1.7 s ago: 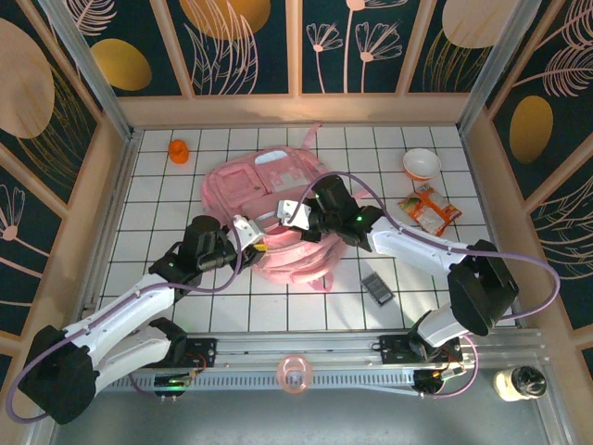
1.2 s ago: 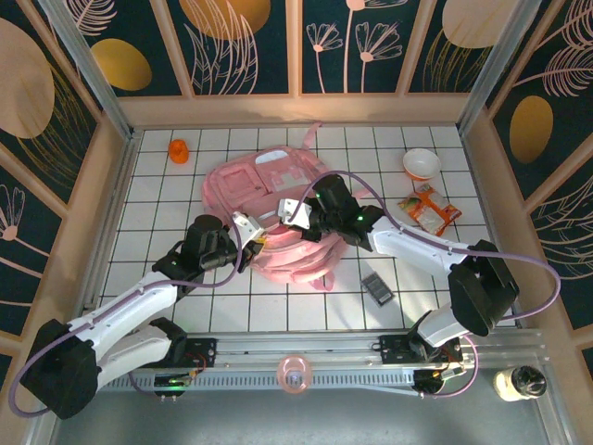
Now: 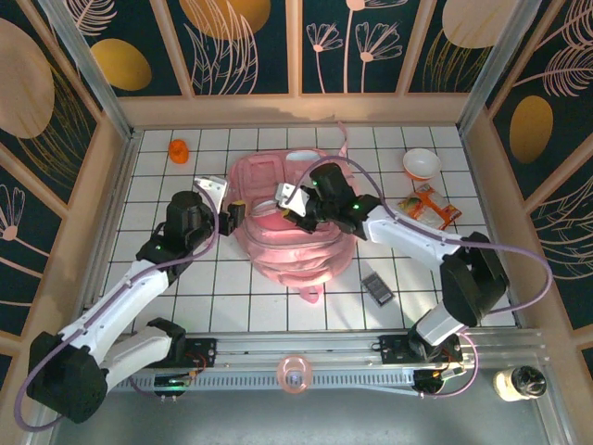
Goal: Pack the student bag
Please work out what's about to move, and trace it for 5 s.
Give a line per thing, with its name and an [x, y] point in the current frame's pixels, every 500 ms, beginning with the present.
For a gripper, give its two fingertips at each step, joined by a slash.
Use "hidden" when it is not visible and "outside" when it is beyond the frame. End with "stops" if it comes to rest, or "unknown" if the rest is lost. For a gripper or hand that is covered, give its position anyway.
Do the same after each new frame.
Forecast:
small grey calculator: [377, 288] [377, 288] [377, 288] [373, 289] [368, 289] [372, 285] [377, 281] [373, 279] [366, 277] [366, 274] [366, 270]
robot's left gripper: [220, 195]/[240, 202] [225, 197]/[248, 209] [231, 196]/[252, 209] [233, 196]/[254, 209] [234, 198]/[255, 211] [232, 199]/[253, 213] [232, 199]/[253, 213] [232, 200]/[253, 213] [232, 199]/[253, 213] [232, 199]/[253, 213] [248, 212]/[262, 232]
robot's right gripper: [283, 212]/[283, 211] [276, 215]/[285, 198] [353, 251]/[377, 254] [360, 281]/[386, 289] [350, 276]/[377, 285] [355, 291]/[383, 295] [365, 277]/[394, 284] [364, 276]/[393, 285] [355, 276]/[385, 283] [351, 285]/[378, 285] [359, 277]/[375, 279]

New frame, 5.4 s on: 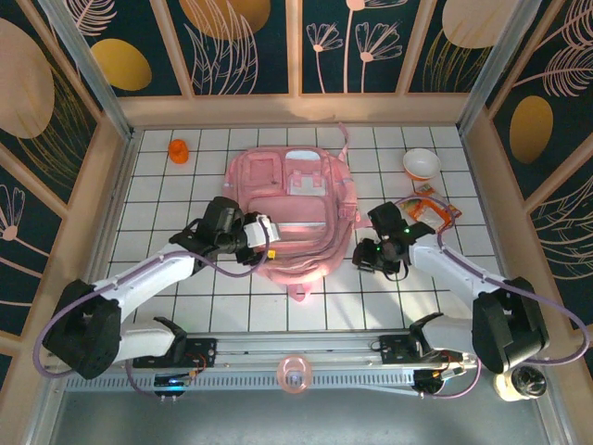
small grey calculator: [367, 261] [365, 261] [345, 255] [325, 248] [307, 240] [296, 226] [292, 222] hidden hidden hidden hidden
robot's left gripper: [266, 225]/[273, 250] [269, 219]/[274, 235] [274, 218]/[275, 218] [280, 208]/[281, 209] [284, 207]/[284, 208] [284, 207]/[284, 207] [282, 209]/[283, 210] [281, 215]/[286, 225] [252, 208]/[269, 225] [255, 216]/[271, 227] [266, 228]/[277, 236]
robot's right gripper: [359, 261]/[373, 266] [357, 260]/[372, 265] [355, 256]/[369, 262] [331, 243]/[342, 250] [297, 231]/[305, 241] [293, 216]/[303, 233] [299, 214]/[307, 228] [305, 211]/[308, 217] [329, 213]/[330, 214] stops

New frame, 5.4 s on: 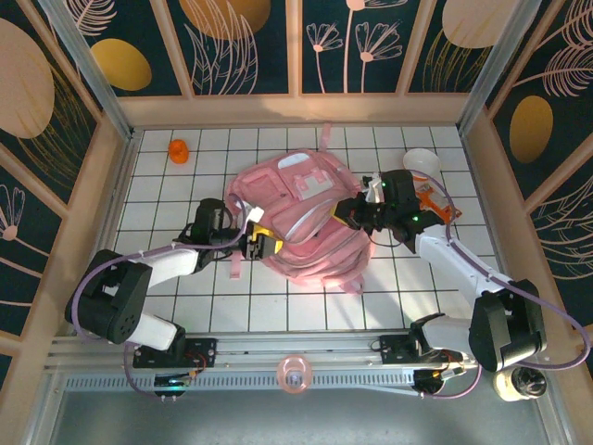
robot's left gripper: [273, 235]/[281, 243] [279, 245]/[285, 253] [280, 249]/[282, 251] [279, 245]/[283, 250] [285, 248]/[285, 248] [299, 262]/[299, 262] [296, 240]/[303, 261] [290, 245]/[292, 268] [300, 255]/[300, 260] [309, 255]/[309, 255] [313, 253]/[313, 254]
robot's right gripper: [332, 213]/[332, 213] [332, 212]/[332, 212] [333, 212]/[333, 212] [333, 212]/[333, 212] [332, 213]/[332, 213] [326, 215]/[326, 215] [330, 217]/[330, 218] [350, 222]/[357, 226] [350, 242]/[358, 244] [329, 260]/[338, 258] [321, 264]/[333, 259]

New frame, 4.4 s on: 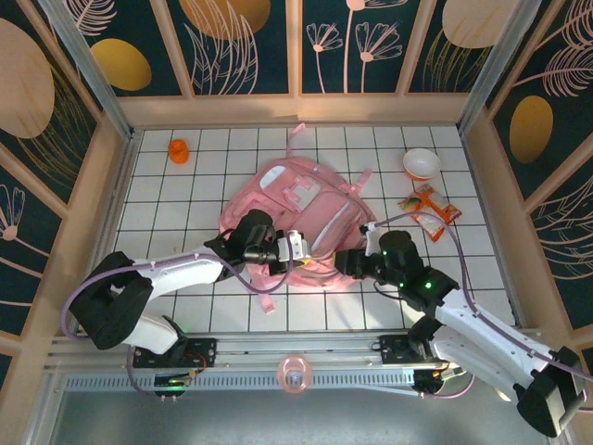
pink backpack: [298, 222] [302, 222] [300, 222] [296, 221] [296, 221] [296, 219] [293, 210] [292, 211] [292, 211] [290, 213] [286, 215]
robot's left gripper: [308, 256]/[308, 256] [313, 254]/[313, 254] [313, 251]/[313, 251] [303, 245]/[303, 245] [267, 224]/[283, 234] [244, 235]/[259, 229] [239, 198]/[252, 188] [253, 231]/[260, 221] [258, 241]/[266, 229] [258, 237]/[259, 237] [241, 232]/[242, 231]
robot's right gripper: [334, 256]/[341, 254] [322, 265]/[333, 261] [331, 256]/[331, 256] [342, 246]/[342, 246] [334, 252]/[334, 252] [315, 263]/[315, 263] [280, 253]/[280, 253] [273, 253]/[273, 253] [271, 254]/[271, 254] [278, 254]/[278, 254] [317, 245]/[317, 245]

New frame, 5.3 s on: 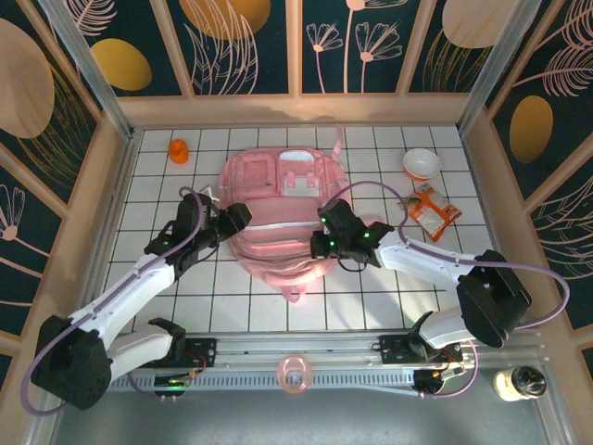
pink backpack: [284, 215] [285, 216] [284, 216] [284, 216] [284, 218] [284, 219] [279, 221] [276, 225] [277, 232] [278, 240] [278, 240]
robot's left gripper: [234, 219]/[247, 211] [269, 208]/[278, 229] [299, 230]/[300, 249] [302, 232]/[303, 241] [304, 234]/[304, 234] [301, 236]/[302, 236] [297, 240]/[296, 240] [291, 252]/[291, 253] [279, 256]/[280, 256] stops
robot's right gripper: [314, 247]/[314, 247] [316, 244]/[316, 244] [315, 244]/[315, 244] [316, 243]/[316, 243] [328, 236]/[328, 236] [331, 231]/[331, 231] [325, 229]/[325, 229] [336, 227]/[345, 225] [333, 236]/[342, 223] [314, 254]/[318, 239] [307, 250]/[308, 237]

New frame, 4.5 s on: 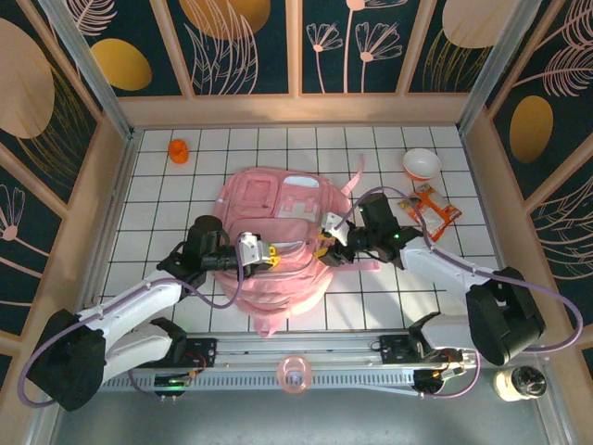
pink backpack: [278, 240] [278, 240] [278, 240] [275, 237] [271, 232] [271, 231] [276, 225] [283, 218] [286, 217] [295, 217] [303, 218]
robot's left gripper: [279, 256]/[279, 257] [279, 257]/[279, 257] [279, 256]/[279, 256] [279, 250]/[279, 251] [255, 201]/[277, 216] [214, 234]/[235, 225] [232, 224]/[243, 219] [225, 212]/[243, 204] [231, 201]/[240, 197] [243, 192]/[246, 190] [258, 197]/[263, 195]
robot's right gripper: [314, 254]/[317, 239] [307, 250]/[308, 238] [310, 246]/[310, 245] [311, 234]/[311, 234] [322, 203]/[336, 194] [295, 219]/[305, 219] [307, 226]/[315, 228] [321, 209]/[338, 216] [332, 204]/[344, 209] [333, 225]/[341, 229] [353, 217]/[360, 221]

